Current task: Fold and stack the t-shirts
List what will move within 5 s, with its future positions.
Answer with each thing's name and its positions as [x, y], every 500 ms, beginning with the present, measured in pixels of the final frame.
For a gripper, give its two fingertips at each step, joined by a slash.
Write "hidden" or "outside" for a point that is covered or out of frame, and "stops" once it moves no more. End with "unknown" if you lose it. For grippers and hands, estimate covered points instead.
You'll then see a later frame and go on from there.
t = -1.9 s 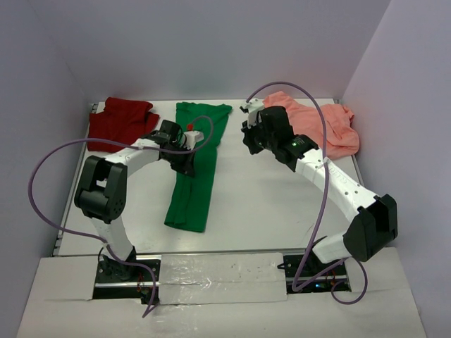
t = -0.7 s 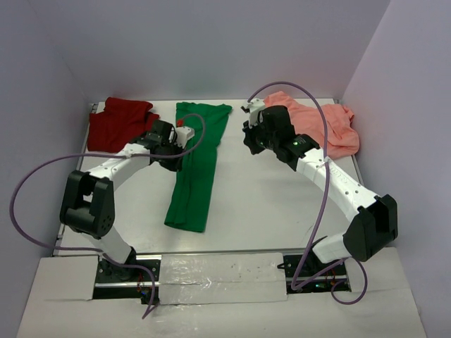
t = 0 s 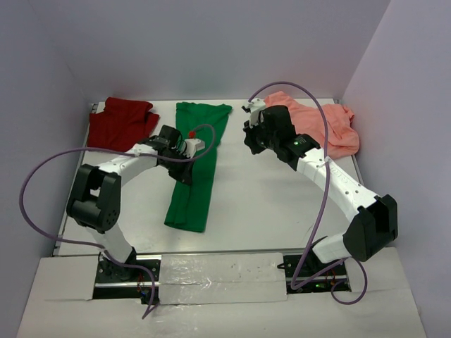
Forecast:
robot's left gripper: [192, 184]/[192, 184] [192, 194]/[192, 194] [184, 184]/[184, 184] [177, 181]/[177, 181] [182, 184]/[188, 188] [183, 192]/[189, 196] [187, 195]/[187, 195] [184, 189]/[184, 189] [166, 182]/[182, 192] [170, 179]/[186, 189] [182, 187]/[190, 194]

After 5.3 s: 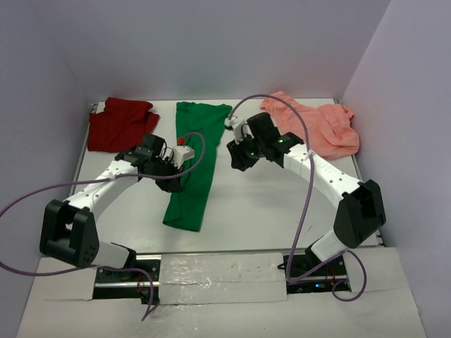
green t-shirt: [195, 162] [195, 162] [195, 162] [195, 162] [196, 162] [199, 164] [206, 168] [204, 162] [204, 154] [203, 152] [203, 148]
robot's left gripper: [181, 191]/[181, 191] [175, 191]/[177, 193] [139, 165]/[158, 174] [134, 161]/[154, 169] [133, 161]/[154, 169] [134, 161]/[155, 170] [136, 162]/[156, 171] [136, 162]/[156, 171] stops
robot's right gripper: [232, 166]/[237, 161] [207, 197]/[211, 188] [194, 230]/[194, 215] [182, 229]/[182, 215] [178, 225]/[178, 223] [191, 228]/[191, 228] [213, 243]/[213, 243] [205, 202]/[205, 202] [203, 161]/[203, 161] [197, 146]/[197, 146] [200, 136]/[200, 136]

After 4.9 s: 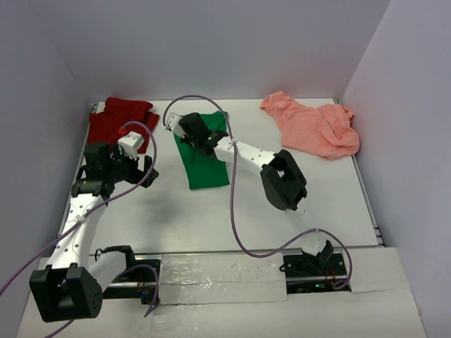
green t-shirt: [203, 149] [203, 148] [203, 148] [203, 148] [203, 148] [202, 148] [203, 152] [200, 177] [199, 168] [199, 165] [198, 164]
robot's left gripper: [139, 164]/[158, 173] [140, 165]/[158, 173] [139, 165]/[158, 173] [137, 164]/[156, 172] [132, 163]/[153, 171] stops
robot's right gripper: [200, 136]/[200, 136] [197, 141]/[203, 130] [211, 149]/[217, 137] [219, 193]/[219, 179] [213, 190]/[213, 178] [203, 184]/[203, 184] [206, 188]/[206, 188] [200, 205]/[200, 205] [200, 145]/[200, 145] [197, 147]/[197, 147] [194, 140]/[195, 137]

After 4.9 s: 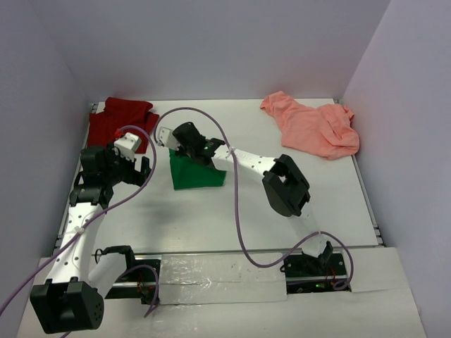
robot's left gripper: [131, 161]/[152, 170] [132, 161]/[153, 171] [133, 162]/[154, 171] [154, 159]/[162, 164] [184, 151]/[192, 157] [189, 154]/[197, 158] [187, 154]/[195, 155] [182, 159]/[194, 161] [171, 122]/[187, 131] [183, 161]/[195, 170] [193, 187]/[202, 208]
robot's right gripper: [195, 143]/[195, 143] [197, 140]/[203, 127] [200, 140]/[205, 131] [199, 144]/[199, 144] [212, 151]/[212, 151] [212, 155]/[212, 155] [207, 155]/[207, 155] [209, 172]/[212, 170] [209, 167]/[214, 163] [218, 150]/[226, 143] [227, 143]/[235, 137]

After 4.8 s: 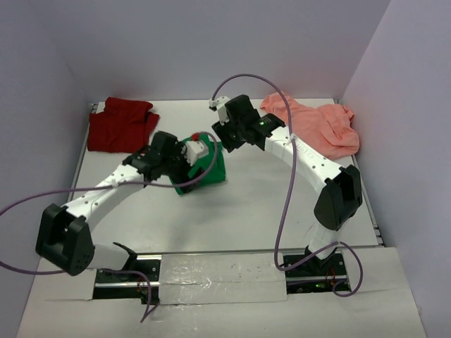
green t-shirt: [194, 164] [193, 163] [194, 159] [194, 151] [190, 140] [187, 147] [147, 137] [142, 140] [132, 150] [129, 153] [120, 126]
robot's left gripper: [187, 169]/[199, 186] [187, 180]/[198, 199] [189, 168]/[199, 182] [200, 175]/[200, 175] [178, 128]/[178, 128] [177, 134]/[177, 134] [134, 121]/[134, 121] [126, 124]/[126, 124] [107, 136]/[107, 136] [110, 136]/[110, 136] [104, 103]/[107, 104]
robot's right gripper: [224, 145]/[232, 139] [229, 142]/[237, 136] [230, 140]/[238, 134] [233, 136]/[242, 130] [234, 136]/[242, 131] [238, 135]/[247, 129] [240, 135]/[248, 130] [241, 136]/[250, 130] [244, 136]/[252, 131] [244, 136]/[253, 131] [249, 135]/[257, 131]

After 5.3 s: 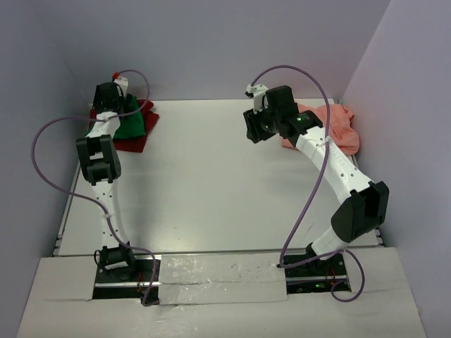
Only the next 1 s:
robot's left gripper: [99, 105]/[119, 110] [65, 65]/[95, 66] [113, 138]/[136, 139]

